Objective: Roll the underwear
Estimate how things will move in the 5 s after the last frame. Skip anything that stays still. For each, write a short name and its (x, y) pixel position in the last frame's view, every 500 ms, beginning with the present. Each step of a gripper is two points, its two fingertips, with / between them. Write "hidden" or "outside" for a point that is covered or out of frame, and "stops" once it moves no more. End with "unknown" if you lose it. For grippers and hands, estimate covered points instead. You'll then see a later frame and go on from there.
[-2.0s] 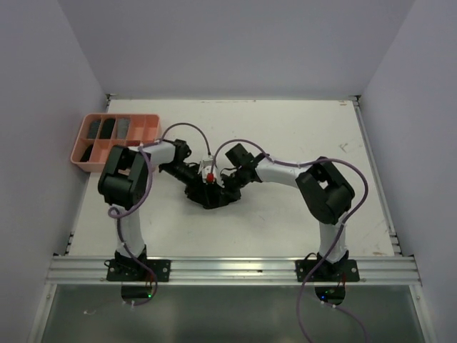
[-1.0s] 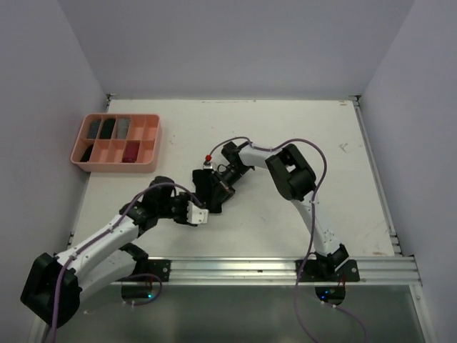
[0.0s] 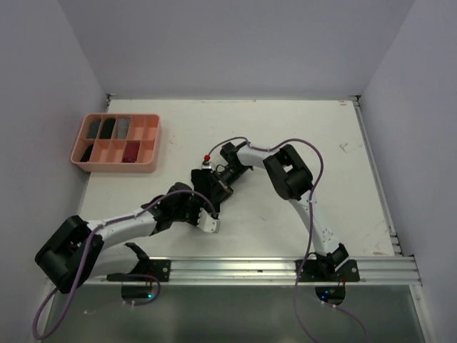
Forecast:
black underwear: (207, 191) (210, 184) (212, 187) (212, 194) (211, 200) stops
robot's left gripper: (204, 206)/(203, 212) (212, 205)/(211, 210) (213, 203)/(212, 206) (210, 211)/(210, 212) (208, 215)/(208, 215) (208, 215)/(208, 216) (205, 209)/(204, 211) (185, 169)/(187, 178) (164, 161)/(173, 184) (197, 193)/(195, 217) (207, 203)/(204, 221)
robot's right gripper: (211, 208)/(211, 209) (223, 190)/(227, 192) (245, 167)/(250, 163) (231, 203)/(232, 191) (217, 222)/(212, 207) (213, 217)/(211, 212) (211, 218)/(210, 214) (212, 217)/(211, 214) (210, 213)/(210, 212) (212, 211)/(213, 212) (211, 208)/(212, 210)

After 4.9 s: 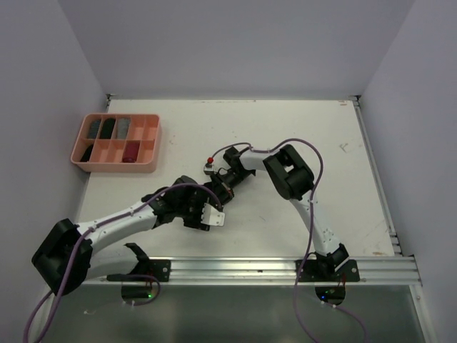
black underwear: (211, 199) (211, 198) (214, 196) (215, 201) (212, 206) (210, 210) stops
robot's left gripper: (207, 202)/(204, 220) (206, 208)/(206, 212) (213, 207)/(212, 211) (216, 203)/(215, 206) (212, 214)/(212, 215) (209, 218)/(209, 218) (207, 217)/(207, 218) (190, 177)/(191, 183) (175, 184)/(179, 198) (201, 208)/(199, 224) (204, 217)/(204, 218)
robot's right gripper: (211, 209)/(212, 210) (211, 208)/(212, 210) (222, 190)/(226, 192) (250, 172)/(253, 169) (231, 212)/(230, 197) (220, 227)/(216, 211) (214, 221)/(214, 219) (213, 223)/(212, 219) (209, 219)/(209, 217) (210, 218)/(210, 217) (212, 216)/(213, 215)

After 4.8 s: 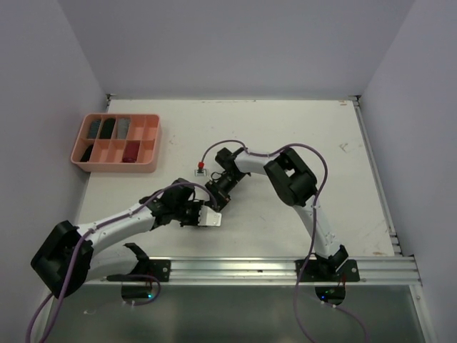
black underwear: (204, 213) (210, 207) (214, 203) (213, 203) (211, 203) (205, 201) (198, 198) stops
robot's left gripper: (203, 215)/(202, 221) (208, 215)/(208, 216) (213, 205)/(213, 206) (213, 203)/(213, 203) (213, 203)/(213, 203) (202, 193)/(203, 198) (161, 155)/(169, 169) (180, 187)/(182, 207) (190, 187)/(192, 206) (193, 194)/(195, 209) (195, 200)/(196, 205)
robot's right gripper: (210, 218)/(211, 217) (217, 199)/(221, 197) (243, 177)/(245, 166) (228, 211)/(226, 193) (219, 215)/(216, 197) (208, 201)/(208, 199) (200, 200)/(199, 197) (199, 199)/(199, 196) (199, 201)/(199, 199) (200, 202)/(200, 199) (202, 200)/(202, 195)

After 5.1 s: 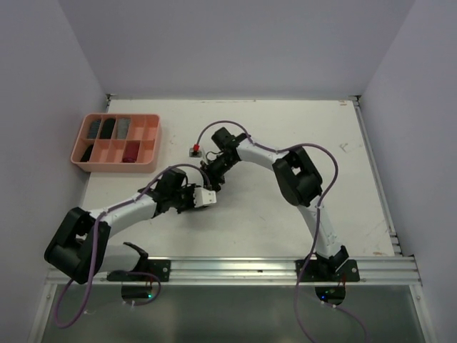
black underwear: (198, 197) (186, 176) (125, 122) (129, 121) (134, 123) (138, 126) (139, 125) (142, 128) (145, 132) (147, 133) (149, 134)
pink divided organizer tray: (116, 142) (116, 142) (116, 142) (116, 142) (116, 142) (118, 141) (120, 138) (123, 143) (126, 147) stops
robot's left gripper: (195, 200)/(196, 206) (179, 178)/(182, 182) (116, 125)/(123, 127) (106, 119)/(113, 120) (124, 123)/(130, 124) (129, 127)/(135, 129) (133, 123)/(138, 124) (135, 127)/(141, 128) (139, 131)/(144, 133) (141, 135)/(147, 137) (143, 135)/(149, 137)
robot's right gripper: (204, 198)/(204, 193) (241, 159)/(246, 156) (249, 160)/(257, 157) (252, 161)/(263, 155) (254, 160)/(265, 154) (255, 159)/(266, 154) (256, 161)/(267, 157) stops

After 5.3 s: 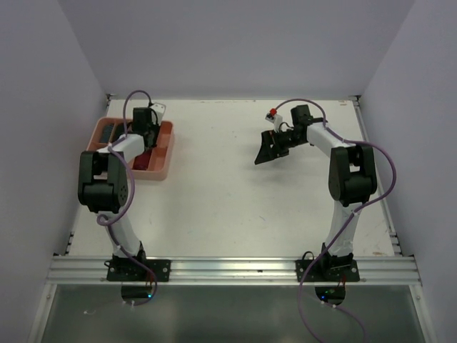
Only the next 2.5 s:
robot's left gripper: (146, 138)/(152, 140) (147, 136)/(152, 137) (147, 137)/(153, 138) (142, 132)/(155, 134) (134, 116)/(156, 122) (167, 111)/(187, 124)
robot's right gripper: (256, 163)/(266, 159) (256, 164)/(266, 162) (256, 165)/(266, 163) (256, 165)/(266, 163) (257, 164)/(267, 160) (271, 155)/(286, 146)

